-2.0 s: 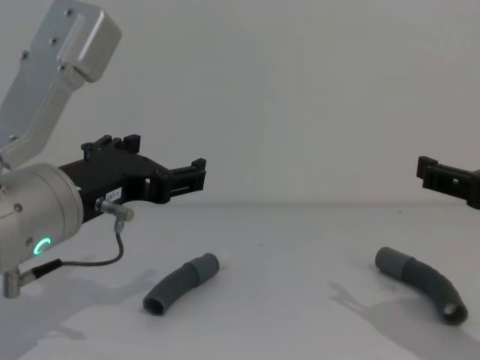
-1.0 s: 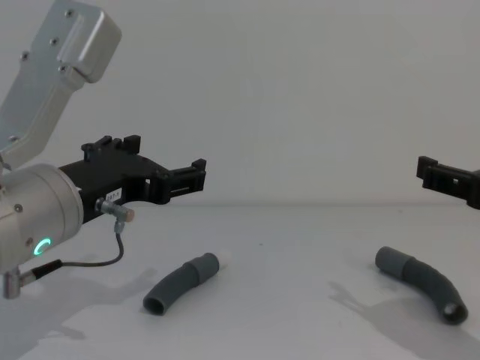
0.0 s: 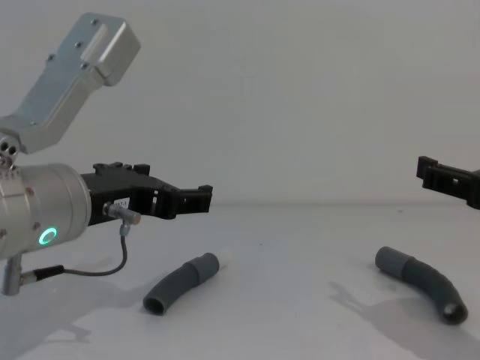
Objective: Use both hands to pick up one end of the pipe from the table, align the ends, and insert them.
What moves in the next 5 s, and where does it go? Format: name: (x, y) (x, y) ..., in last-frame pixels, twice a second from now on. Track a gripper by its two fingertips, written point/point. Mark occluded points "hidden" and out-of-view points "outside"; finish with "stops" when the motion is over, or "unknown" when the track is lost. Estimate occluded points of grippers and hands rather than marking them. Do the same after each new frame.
gray hose with white connector: (185, 280) (185, 280) (185, 280) (185, 280) (185, 280) (185, 280) (185, 280) (185, 280) (183, 279) (176, 274) (175, 273)
robot's left gripper: (144, 169)/(204, 190) (146, 182)/(202, 203) (154, 200)/(206, 221) (160, 216)/(210, 238) (157, 231)/(206, 252) (159, 239)/(207, 260) (161, 248)/(209, 268) (161, 254)/(209, 275) (164, 258)/(207, 276) (174, 263)/(196, 273) (177, 264)/(194, 272)

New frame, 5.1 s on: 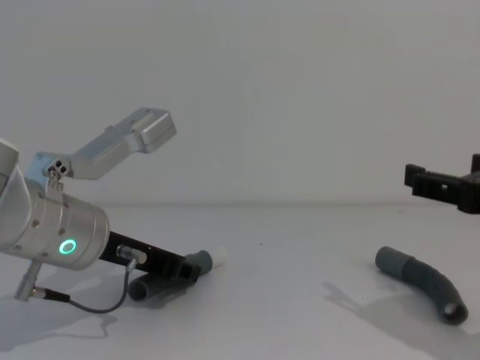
gray hose with white connector: (175, 273) (175, 273) (175, 273) (175, 273) (175, 273) (175, 273) (175, 273) (175, 273) (175, 259) (180, 234) (190, 222)
gray hose with gray socket: (425, 280) (425, 280) (425, 280) (425, 280) (425, 280) (425, 280) (423, 281) (422, 283) (422, 270) (421, 248) (419, 243)
robot's left gripper: (177, 264)/(194, 272) (177, 265)/(194, 272) (177, 265)/(194, 272) (177, 264)/(194, 272) (177, 264)/(194, 272) (177, 264)/(194, 272) (177, 265)/(194, 272) (177, 265)/(194, 272) (177, 254)/(193, 262) (181, 210)/(197, 219) (195, 186)/(209, 198)
robot's right gripper: (414, 179)/(478, 165) (401, 216)/(457, 201) (404, 258)/(455, 244) (404, 275)/(452, 262) (402, 285)/(450, 271) (404, 295)/(448, 281) (413, 294)/(438, 286) (420, 293)/(434, 288) (417, 282)/(431, 276) (421, 247)/(435, 239) (426, 242)/(437, 231)

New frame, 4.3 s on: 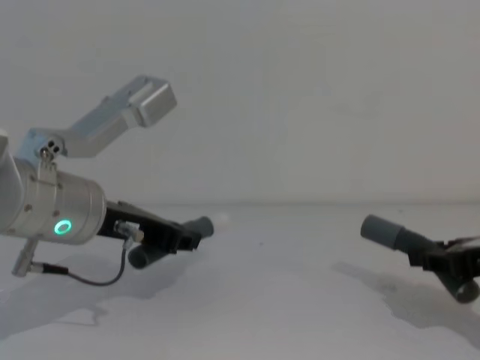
gray hose with white connector: (175, 238) (186, 226) (196, 214) (206, 206) (211, 212) (217, 218) (223, 221) (229, 223) (232, 226) (231, 231) (231, 234)
gray hose with gray socket: (422, 250) (420, 245) (418, 240) (414, 237) (404, 245) (395, 253) (388, 252) (383, 250) (379, 246) (377, 244) (376, 242)
robot's left gripper: (177, 228)/(194, 237) (189, 191)/(204, 202) (204, 185)/(215, 199) (216, 195)/(224, 211) (223, 203)/(229, 221) (228, 206)/(233, 224) (234, 209)/(240, 227) (240, 212)/(245, 229) (243, 214)/(248, 231) (245, 220)/(249, 237) (246, 226)/(249, 244)
robot's right gripper: (417, 259)/(432, 253) (425, 241)/(438, 231) (422, 246)/(432, 233) (407, 247)/(416, 234) (395, 257)/(404, 244) (386, 265)/(394, 251) (379, 265)/(388, 253) (374, 262)/(382, 250) (368, 259)/(377, 247) (366, 253)/(375, 242) (361, 252)/(369, 240)

